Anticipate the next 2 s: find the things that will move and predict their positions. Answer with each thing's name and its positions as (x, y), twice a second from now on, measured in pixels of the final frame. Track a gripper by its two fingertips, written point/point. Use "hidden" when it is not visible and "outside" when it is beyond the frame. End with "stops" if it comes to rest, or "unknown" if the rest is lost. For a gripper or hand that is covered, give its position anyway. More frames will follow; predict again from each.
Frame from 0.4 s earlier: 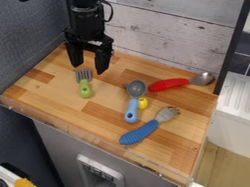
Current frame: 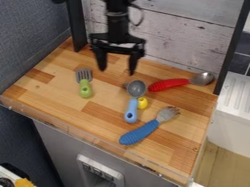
black robot gripper: (102, 71)/(131, 75) (147, 73)/(174, 69) (172, 78)/(193, 70) (176, 91)/(203, 88) (179, 102)/(207, 99)

